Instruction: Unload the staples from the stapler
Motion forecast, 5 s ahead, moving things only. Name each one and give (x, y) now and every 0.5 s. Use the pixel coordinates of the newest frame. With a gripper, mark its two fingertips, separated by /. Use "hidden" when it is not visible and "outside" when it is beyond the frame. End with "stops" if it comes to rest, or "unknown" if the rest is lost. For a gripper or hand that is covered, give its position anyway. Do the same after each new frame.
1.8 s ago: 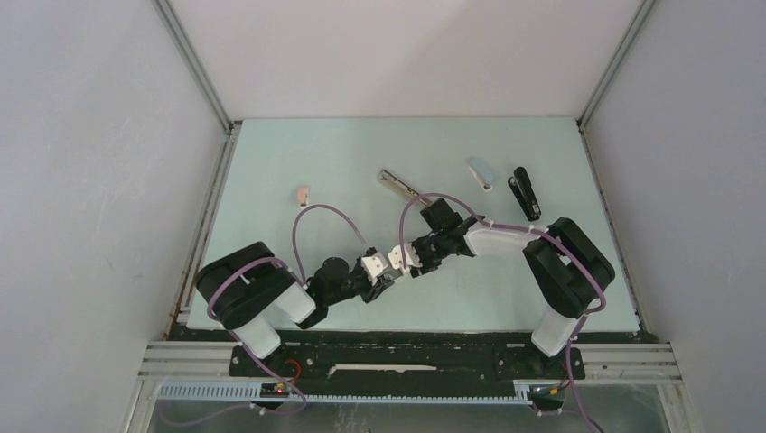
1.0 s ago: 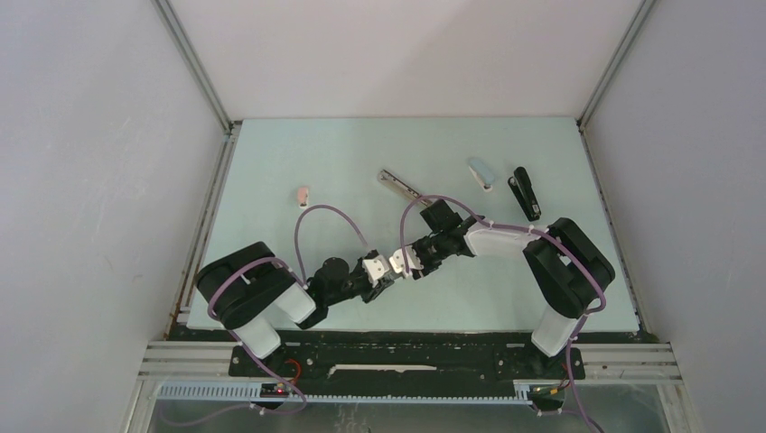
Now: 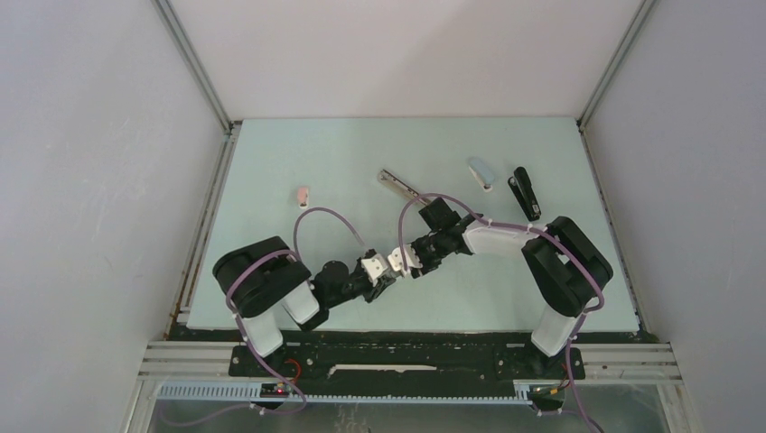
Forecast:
robot's right gripper: (410, 272)/(405, 262) (409, 272)/(404, 262) (409, 272)/(404, 262) (410, 272)/(404, 263) (410, 272)/(404, 263) (410, 272)/(404, 263) (410, 272)/(404, 262) (410, 273)/(403, 260) (412, 273)/(402, 254) (423, 280)/(412, 258) (438, 267)/(431, 246)

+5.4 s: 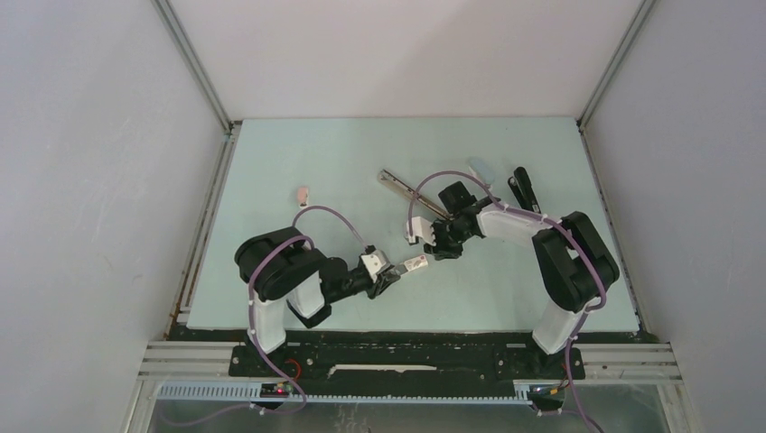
robot's left gripper: (396, 267)/(400, 275) (398, 267)/(402, 275) (399, 267)/(403, 275) (400, 268)/(404, 276) (390, 263)/(403, 282) (375, 251)/(394, 270) (349, 249)/(375, 263) (341, 258)/(368, 265) (348, 264)/(371, 265) (351, 272)/(370, 269) (352, 275)/(371, 271)

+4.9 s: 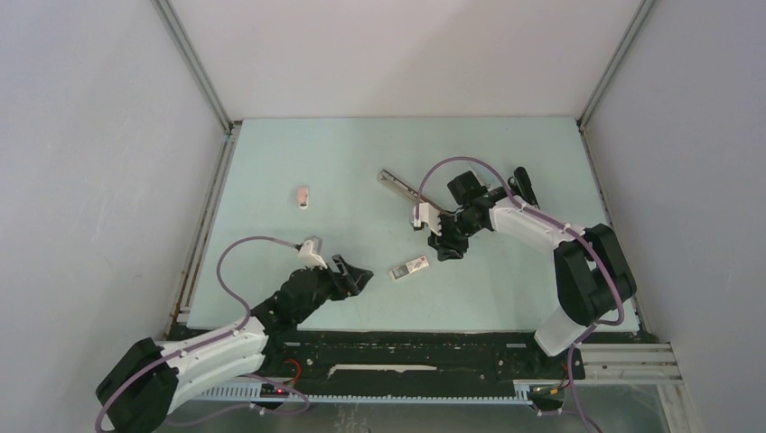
robot's left gripper: (352, 275)/(370, 271) (356, 281)/(369, 277) (380, 278)/(387, 275) (388, 276)/(392, 273) stops
robot's right gripper: (440, 259)/(439, 248) (441, 259)/(442, 249) (440, 258)/(441, 249) (438, 257)/(440, 248) (434, 257)/(436, 248) (430, 261)/(431, 252) (427, 262)/(427, 253) (424, 262)/(425, 253) (421, 264)/(421, 255) stops

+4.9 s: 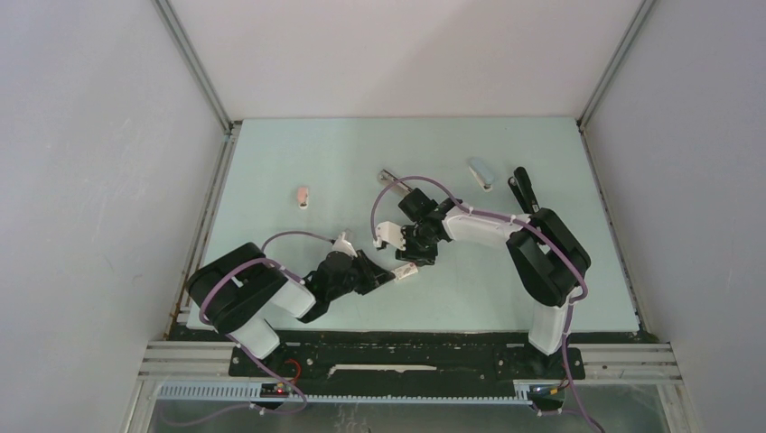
robot's left gripper: (393, 275)/(394, 274) (393, 274)/(394, 274) (393, 274)/(395, 272) (389, 271)/(394, 269) (375, 267)/(384, 264) (367, 272)/(377, 269) (370, 276)/(378, 274) (376, 276)/(379, 276) (383, 275)/(384, 275) (392, 275)/(392, 275) (393, 275)/(394, 275)

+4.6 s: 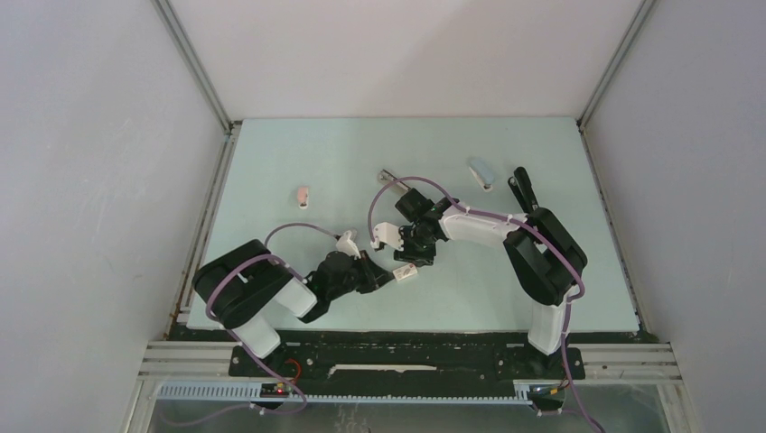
robot's left gripper: (393, 275)/(393, 275) (394, 275)/(394, 275) (394, 275)/(395, 275) (385, 278)/(386, 278) (358, 269)/(369, 269) (324, 219)/(351, 222) (281, 188)/(316, 192) (267, 197)/(304, 199) stops
robot's right gripper: (417, 266)/(417, 257) (417, 266)/(417, 257) (417, 267)/(417, 257) (419, 264)/(419, 255) (444, 240)/(446, 230) (479, 217)/(494, 191) (503, 186)/(532, 169) (495, 185)/(526, 174) stops

